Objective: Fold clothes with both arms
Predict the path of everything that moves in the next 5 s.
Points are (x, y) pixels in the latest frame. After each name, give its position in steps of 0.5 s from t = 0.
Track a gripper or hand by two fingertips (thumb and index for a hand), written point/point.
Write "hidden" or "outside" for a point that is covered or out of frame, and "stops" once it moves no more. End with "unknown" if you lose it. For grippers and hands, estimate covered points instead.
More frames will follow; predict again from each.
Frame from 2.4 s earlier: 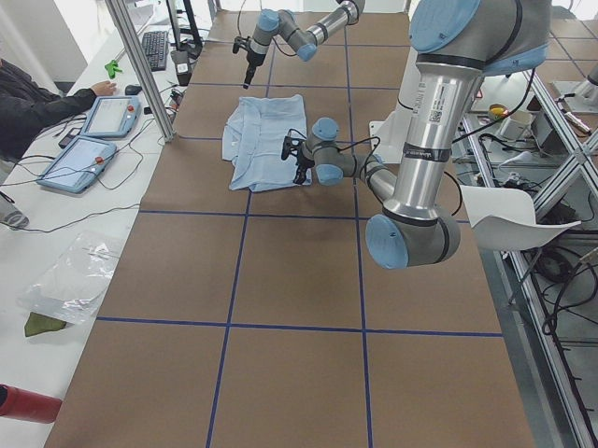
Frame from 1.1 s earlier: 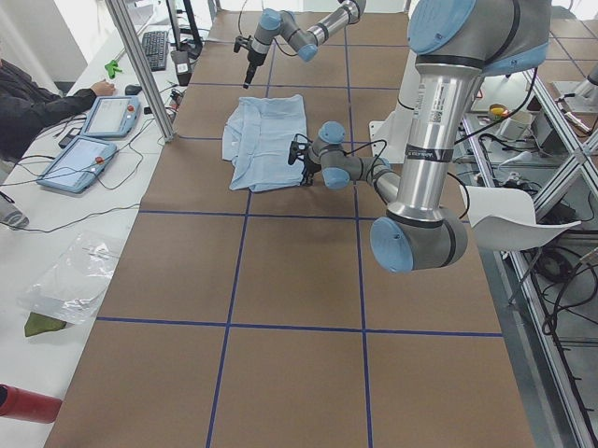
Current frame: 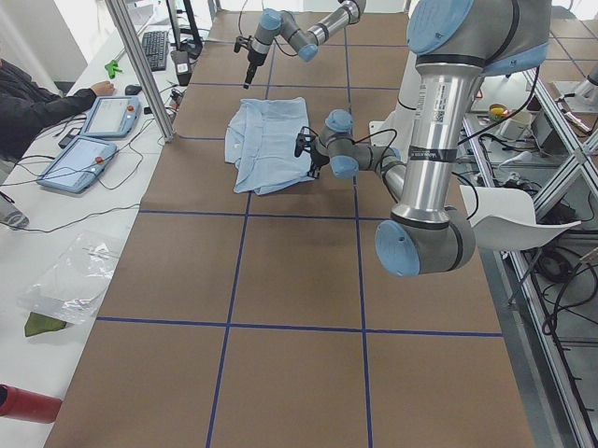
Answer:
light blue shirt: (270, 145) (259, 151) (249, 157) (238, 164) stops
robot's left gripper: (310, 176)/(310, 175) (272, 187)/(273, 186) (209, 192)/(209, 191) (184, 191)/(184, 190) (192, 193)/(203, 179) (195, 191)/(207, 175) stops
robot's right gripper: (246, 88)/(250, 78) (248, 91)/(251, 80) (256, 97)/(259, 88) (262, 103)/(267, 94) (272, 114)/(280, 104) (286, 128)/(296, 118) (286, 133)/(295, 124) (283, 137)/(292, 129) (284, 137)/(291, 130) (285, 136)/(294, 127) (286, 135)/(295, 126)

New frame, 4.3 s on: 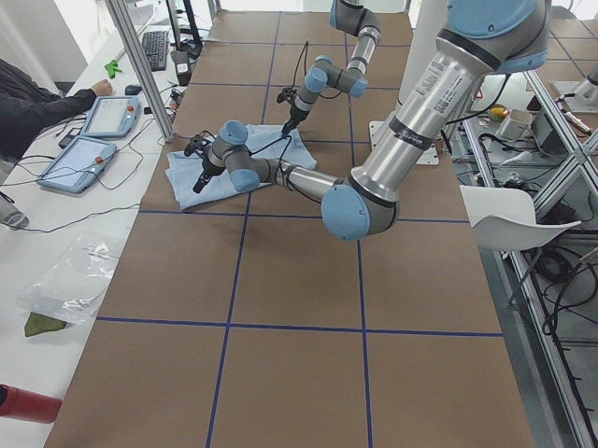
robot's left gripper: (197, 192)/(209, 176) (197, 192)/(209, 176) (197, 192)/(209, 176) (197, 192)/(209, 176) (201, 189)/(212, 172) (244, 179)/(252, 159) (296, 178)/(296, 158) (309, 177)/(307, 161) (311, 172)/(309, 158) (311, 170)/(310, 160) (311, 166)/(311, 166)

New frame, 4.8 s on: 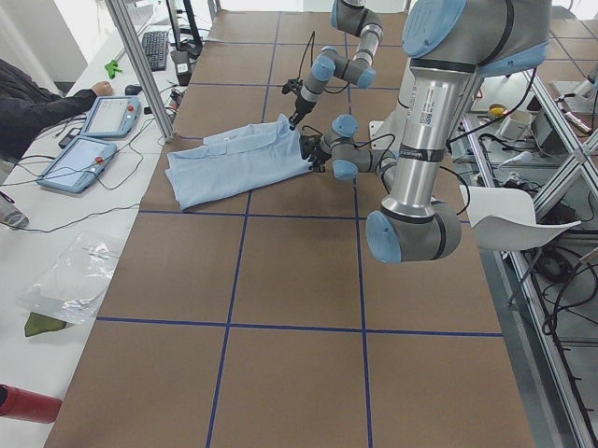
light blue shirt: (239, 162) (256, 154) (273, 145) (288, 138) (295, 135) (290, 138) (285, 141) (280, 143) (277, 143) stops
small green plastic tool: (113, 68) (113, 68) (113, 68) (113, 68) (112, 68) (109, 69) (105, 69) (101, 70) (95, 71) (90, 72) (89, 72)
person's hand: (109, 92)/(113, 88) (109, 92)/(112, 87) (108, 91)/(112, 86) (109, 92)/(113, 87) (110, 92)/(113, 87) (106, 88)/(108, 83) (103, 85)/(102, 78) (98, 83)/(97, 76) (93, 83)/(91, 76) (88, 82)/(85, 76) (88, 83)/(85, 76)
robot's left gripper: (311, 169)/(310, 162) (312, 164)/(312, 164) (321, 140)/(321, 140) (347, 111)/(347, 111) (352, 110)/(352, 110) (329, 118)/(329, 118) (293, 126)/(293, 126) (266, 141)/(266, 140) (254, 156)/(254, 156) (250, 165)/(250, 165) (248, 163)/(250, 151)
robot's right gripper: (292, 129)/(292, 129) (292, 128)/(293, 128) (310, 106)/(310, 106) (341, 88)/(341, 87) (336, 90)/(336, 90) (313, 97)/(313, 97) (294, 105)/(294, 105) (275, 113)/(275, 113) (258, 122)/(258, 122) (248, 125)/(248, 125) (241, 125)/(245, 119)

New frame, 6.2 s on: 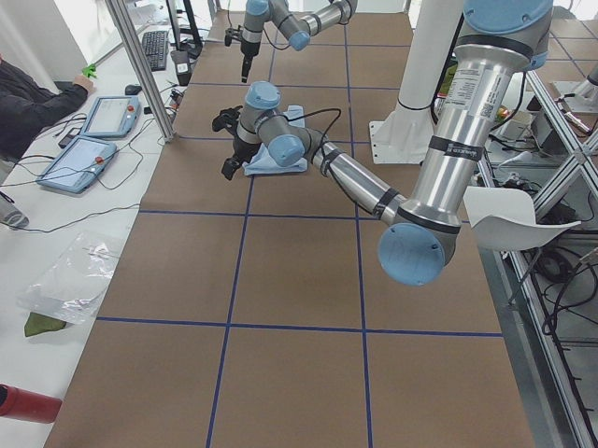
robot's left gripper: (229, 178)/(247, 163) (221, 218)/(245, 202) (229, 252)/(252, 231) (250, 273)/(270, 249) (273, 284)/(289, 256) (276, 291)/(289, 262) (279, 301)/(291, 271) (284, 316)/(294, 284) (286, 320)/(295, 287) stops
robot's right gripper: (245, 85)/(248, 73) (257, 34)/(254, 24) (282, 17)/(279, 8) (292, 17)/(291, 9) (300, 18)/(299, 10) (303, 9)/(302, 2) (310, 8)/(309, 1) stops

